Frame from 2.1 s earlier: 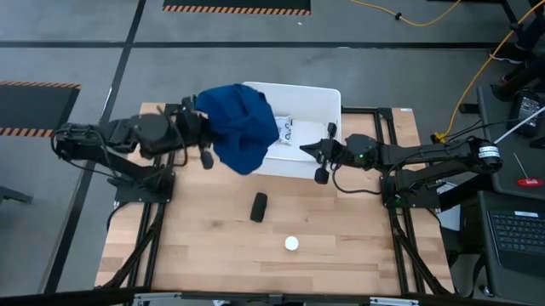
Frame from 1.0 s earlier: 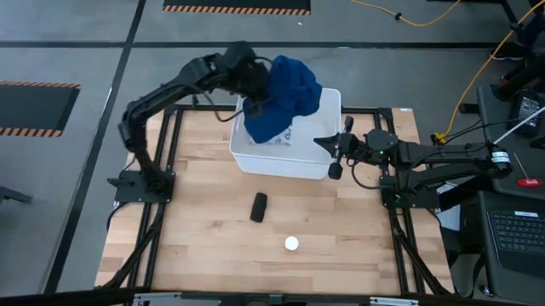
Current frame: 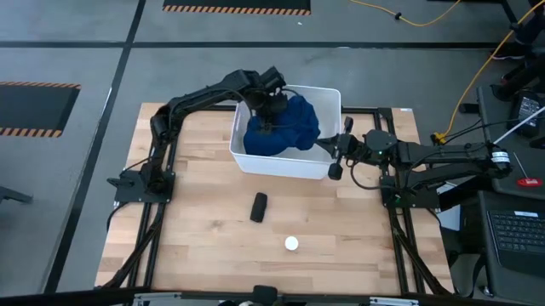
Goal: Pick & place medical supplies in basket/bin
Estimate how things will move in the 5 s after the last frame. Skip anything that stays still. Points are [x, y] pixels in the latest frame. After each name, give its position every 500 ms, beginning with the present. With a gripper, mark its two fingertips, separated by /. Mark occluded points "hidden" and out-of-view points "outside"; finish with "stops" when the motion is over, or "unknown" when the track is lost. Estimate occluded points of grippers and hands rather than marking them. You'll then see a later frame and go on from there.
blue cloth: [281, 127] [276, 139] [274, 143] stops
robot's left gripper: [276, 120]/[276, 122] [273, 135]/[273, 137] [272, 138]/[271, 141] [272, 139]/[270, 145] [276, 131]/[273, 140] [274, 122]/[271, 132] [270, 117]/[269, 121] [268, 111]/[268, 111] [273, 117]/[273, 117] [268, 129]/[268, 130] [268, 119]/[268, 119]

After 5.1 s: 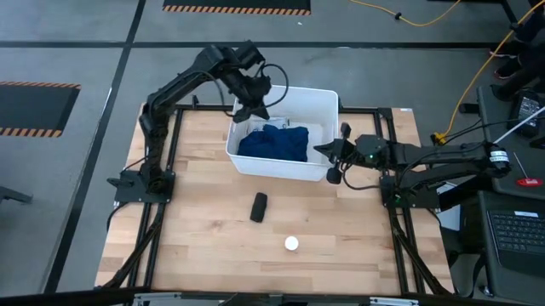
robot's left gripper: [267, 118]/[267, 118] [256, 106]/[256, 106] [230, 119]/[230, 119] [220, 134]/[220, 134] [208, 142]/[208, 142] [209, 149]/[209, 149] stops
robot's right gripper: [314, 148]/[314, 148] [312, 150]/[312, 150] [311, 156]/[311, 156] [308, 173]/[308, 173] [295, 195]/[295, 195] [293, 216]/[293, 216] [295, 236]/[295, 236] [294, 238]/[295, 235] [293, 244]/[295, 227] [294, 251]/[297, 230] [293, 255]/[296, 235]

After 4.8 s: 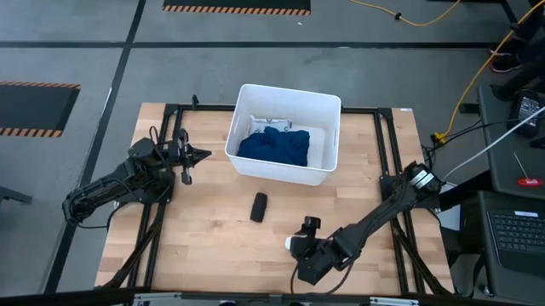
orange pill bottle with white cap: [291, 243] hidden hidden hidden hidden hidden hidden [288, 210] [290, 188] [290, 162] [300, 133]
robot's right gripper: [294, 256]/[296, 235] [291, 255]/[294, 236] [287, 253]/[290, 233] [287, 253]/[291, 234] [287, 252]/[290, 234] [288, 249]/[290, 238] [286, 243]/[289, 232] [285, 222]/[286, 210] [287, 196]/[287, 184] [287, 170]/[287, 158] [296, 140]/[298, 129]

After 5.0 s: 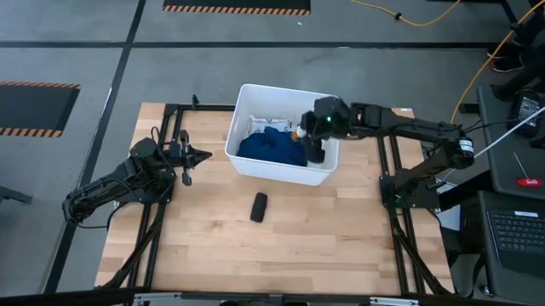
orange pill bottle with white cap: [300, 133] [307, 118] [309, 117] [306, 119] hidden hidden hidden hidden hidden hidden hidden
robot's right gripper: [296, 140]/[298, 129] [302, 120]/[306, 111] [305, 119]/[309, 109] [300, 120]/[305, 111] [298, 122]/[302, 113] [297, 124]/[301, 116] [296, 125]/[300, 117] [295, 127]/[301, 116] [294, 127]/[301, 116] [287, 119]/[293, 106] [289, 119]/[290, 113]

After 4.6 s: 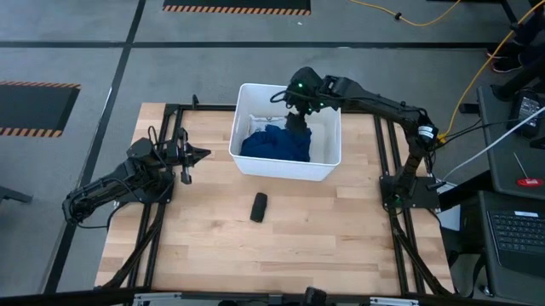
robot's left gripper: [211, 151]/[211, 152] [210, 151]/[210, 151] [210, 152]/[210, 152] [219, 155]/[219, 155] [227, 166]/[227, 166] [236, 193]/[236, 193] [240, 195]/[241, 197] [237, 197]/[241, 208] [240, 193]/[248, 206] [245, 202]/[254, 212] [252, 207]/[261, 217]
robot's right gripper: [286, 118]/[291, 105] [292, 118]/[293, 116] [304, 138]/[304, 137] [308, 153]/[308, 153] [309, 174]/[309, 173] [305, 188]/[305, 187] stops

